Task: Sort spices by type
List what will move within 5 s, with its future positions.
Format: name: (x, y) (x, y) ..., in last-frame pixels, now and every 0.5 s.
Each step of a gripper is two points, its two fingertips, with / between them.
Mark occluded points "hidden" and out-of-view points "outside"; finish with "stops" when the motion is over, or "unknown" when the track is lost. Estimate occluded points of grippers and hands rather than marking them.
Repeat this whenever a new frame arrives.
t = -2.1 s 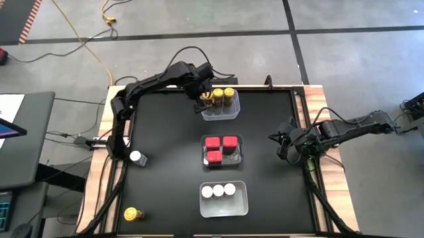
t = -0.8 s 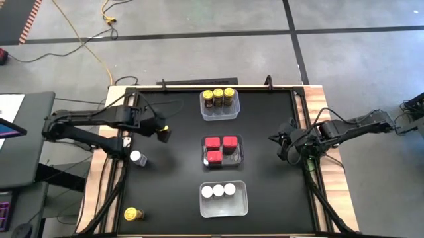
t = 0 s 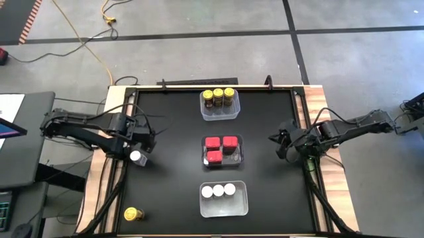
white-capped spice bottle: (138, 159) (138, 159) (138, 159) (138, 159) (138, 159) (138, 159) (138, 159) (145, 159) (172, 160) (194, 160) (220, 171)
robot's left gripper: (135, 139)/(146, 145) (131, 146)/(143, 152) (129, 151)/(141, 157) (132, 154)/(143, 159) (132, 154)/(143, 160) (132, 156)/(142, 162) (133, 157)/(142, 162) (140, 160)/(147, 163) (164, 157)/(171, 160) (188, 156)/(194, 162) (219, 164)/(223, 172)

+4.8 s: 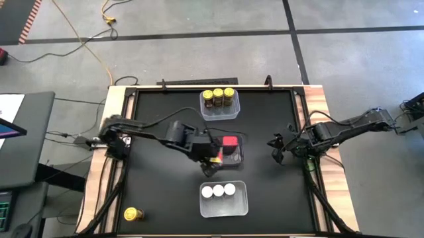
white-capped spice bottle: (211, 163) (223, 181) (220, 199) (217, 206) (215, 206) (213, 206) hidden hidden hidden hidden hidden
robot's left gripper: (208, 157)/(213, 165) (218, 177)/(222, 187) (211, 199)/(212, 211) (213, 203)/(215, 214) (212, 203)/(214, 214) (209, 202)/(211, 213) (208, 201)/(209, 212) (208, 201)/(209, 212) (208, 201)/(209, 212) (210, 202)/(211, 214) (211, 200)/(212, 215)

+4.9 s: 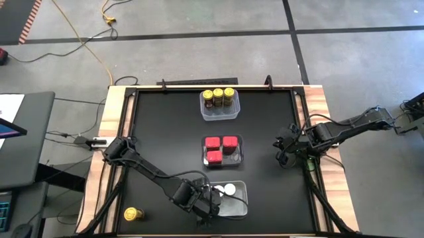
robot's left gripper: (211, 200)/(212, 215) (210, 199)/(214, 212) (210, 202)/(213, 215) (210, 201)/(212, 215) (203, 182)/(203, 197) (190, 175)/(189, 189) (176, 165)/(174, 178) (175, 165)/(173, 177) (174, 165)/(173, 177) stops
robot's right gripper: (273, 146)/(274, 145) (273, 146)/(273, 145) (273, 146)/(273, 145) (270, 150)/(271, 149) (258, 156)/(258, 152) (242, 172)/(241, 162) (236, 183)/(235, 171) (234, 200)/(233, 188) (235, 201)/(234, 189) (244, 200)/(240, 183) (238, 201)/(235, 182)

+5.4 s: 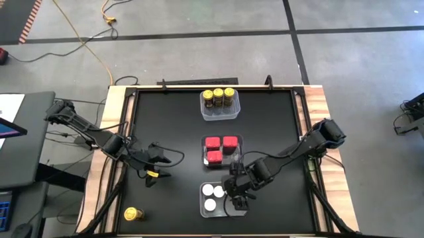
robot's right gripper: (231, 202)/(229, 183) (230, 200)/(230, 185) (230, 199)/(230, 188) (233, 199)/(234, 188) (233, 196)/(234, 185) (233, 196)/(234, 185) (234, 197)/(234, 184) (232, 197)/(232, 183) (223, 201)/(222, 187) (222, 201)/(221, 186) (221, 201)/(221, 181)

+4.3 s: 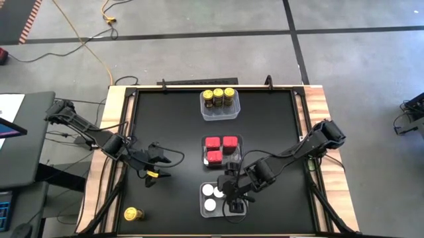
robot's right gripper: (223, 201)/(222, 187) (222, 201)/(221, 182) (221, 202)/(220, 182) (220, 201)/(219, 181) (217, 202)/(216, 183) (219, 200)/(218, 185) (220, 198)/(219, 185) (222, 197)/(222, 184) (222, 196)/(222, 183) (223, 195)/(224, 182) (234, 189)/(236, 175)

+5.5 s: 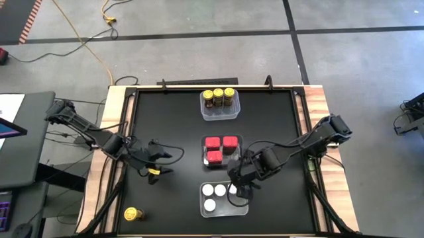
robot's left gripper: (173, 159)/(174, 171) (173, 156)/(174, 171) (175, 155)/(175, 170) (183, 156)/(186, 172) (180, 163)/(185, 180) (178, 166)/(184, 182) (171, 170)/(179, 186) (172, 169)/(179, 184) (172, 171)/(177, 188) (149, 182)/(156, 197) (142, 191)/(143, 210)
robot's right gripper: (236, 185)/(237, 172) (235, 183)/(235, 170) (237, 171)/(237, 159) (253, 159)/(251, 148) (259, 157)/(256, 146) (259, 149)/(256, 139) (261, 146)/(259, 136) (266, 147)/(264, 136) (263, 151)/(262, 140) stops

